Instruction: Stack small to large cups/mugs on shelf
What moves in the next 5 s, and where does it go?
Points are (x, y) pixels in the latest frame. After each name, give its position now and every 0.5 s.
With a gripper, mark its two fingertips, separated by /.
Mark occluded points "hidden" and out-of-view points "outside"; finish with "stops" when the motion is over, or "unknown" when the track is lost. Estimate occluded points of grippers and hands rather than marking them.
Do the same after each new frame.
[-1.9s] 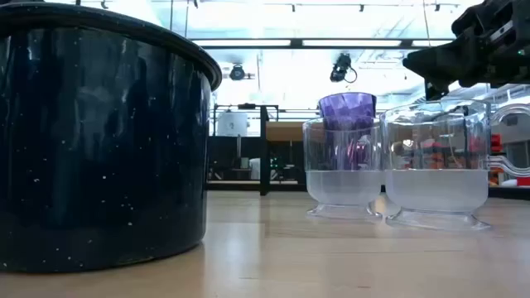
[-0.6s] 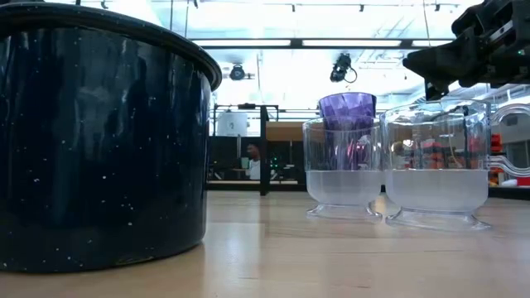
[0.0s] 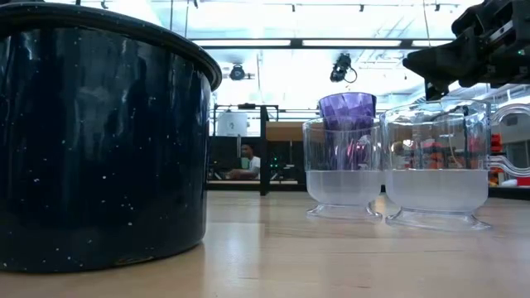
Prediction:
robot's left gripper: (131, 80)/(127, 73) (131, 79)/(127, 74) (131, 79)/(127, 74) (131, 79)/(127, 74) (132, 73)/(128, 67) (133, 22)/(128, 15) outside outside outside stops
robot's right gripper: (406, 60)/(402, 65) (406, 60)/(402, 65) (406, 60)/(402, 65) (406, 60)/(402, 65) (407, 29)/(403, 34) (405, 24)/(401, 30) (391, 73)/(389, 78) (413, 108)/(412, 118) (421, 147)/(420, 154) (403, 146)/(404, 152) (420, 168)/(420, 174)

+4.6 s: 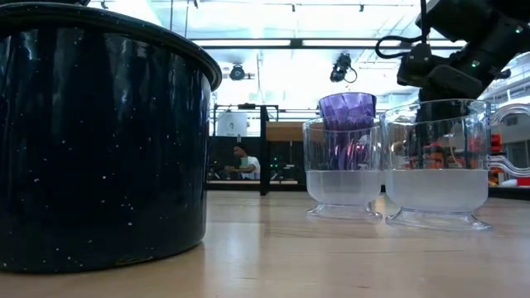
purple faceted tumbler: (348, 147) (348, 147) (348, 147) (348, 147) (348, 147) (346, 147) (342, 147) (339, 147) (334, 139) (333, 126) (326, 90)
robot's right gripper: (405, 149)/(405, 154) (416, 168)/(417, 173) (402, 165)/(406, 171) (390, 158)/(397, 166) (376, 164)/(384, 170) (361, 169)/(370, 172) (348, 168)/(358, 171) (333, 162)/(342, 165) (330, 159)/(338, 162) (325, 136)/(332, 143) (307, 88)/(312, 102)

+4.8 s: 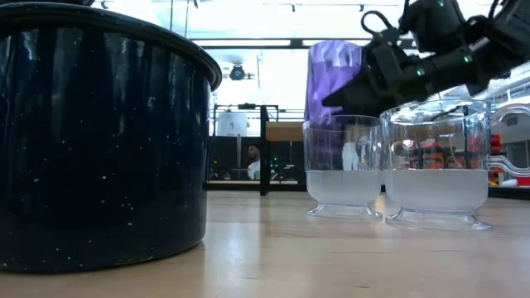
purple faceted tumbler: (331, 92) (319, 87) (306, 81) (295, 77) (292, 79) (290, 81) (287, 82) stops
robot's right gripper: (321, 103)/(326, 117) (293, 68)/(299, 80) (292, 71)/(298, 81) (291, 84)/(296, 93) (284, 89)/(290, 98) (284, 88)/(291, 98) (286, 90)/(293, 100) (289, 85)/(294, 95) (298, 96)/(300, 104) (312, 98)/(311, 106) (305, 90)/(304, 98)

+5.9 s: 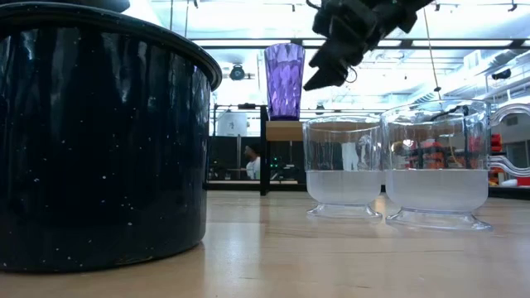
robot's left gripper: (133, 6)/(133, 6) (168, 35)/(168, 34) (118, 82)/(115, 72) (45, 86)/(26, 68) (39, 133)/(15, 125) (107, 135)/(100, 137) (166, 129)/(165, 132) (204, 124)/(204, 125) (166, 94)/(170, 88) (129, 106)/(144, 95) (143, 132)/(148, 128)
robot's right gripper: (310, 63)/(304, 87) (313, 48)/(306, 69) (314, 52)/(307, 66) (316, 56)/(308, 67) (315, 55)/(308, 66) (315, 55)/(308, 66) (314, 55)/(307, 65) (315, 55)/(307, 65) (321, 77)/(315, 83) (318, 83)/(312, 87) (315, 81)/(309, 84)

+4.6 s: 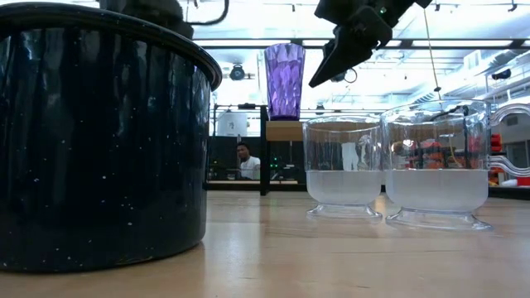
orange mug with white handle: hidden hidden hidden (185, 151) (185, 151) (185, 151) (190, 151) (215, 151) (256, 153) (274, 155) (277, 156)
robot's left gripper: (128, 112)/(142, 103) (151, 137)/(153, 133) (199, 133)/(191, 131) (211, 127)/(199, 127) (195, 110)/(185, 106) (186, 119)/(184, 114) (189, 148)/(187, 146) (223, 143)/(223, 143) (260, 145)/(261, 144) (273, 149)/(274, 148) (270, 127)/(274, 125)
robot's right gripper: (317, 83)/(312, 86) (314, 80)/(309, 84) (315, 80)/(310, 84) (314, 80)/(308, 84) (299, 74)/(293, 82) (301, 74)/(296, 83) (312, 84)/(305, 92) (337, 86)/(329, 96) (349, 82)/(340, 91) (372, 71)/(363, 80) (371, 78)/(362, 86)

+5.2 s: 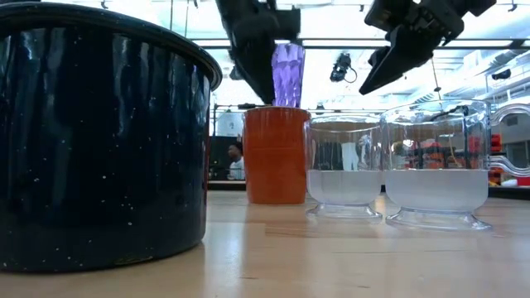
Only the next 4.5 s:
orange mug with white handle: (277, 156) (277, 156) (277, 156) (277, 156) (277, 156) (289, 157) (309, 136) (332, 100) (343, 69) (345, 75)
robot's left gripper: (270, 102)/(272, 98) (241, 86)/(242, 80) (216, 66)/(217, 58) (198, 66)/(198, 58) (202, 48)/(203, 39) (201, 51)/(202, 42) (200, 54)/(200, 46) stops
robot's right gripper: (370, 86)/(361, 93) (341, 85)/(334, 93) (306, 79)/(299, 88) (283, 84)/(275, 92) (282, 111)/(274, 117) (294, 133)/(289, 136) (317, 135)/(316, 135) (342, 80)/(341, 81) (351, 45)/(350, 45) (348, 62)/(348, 62)

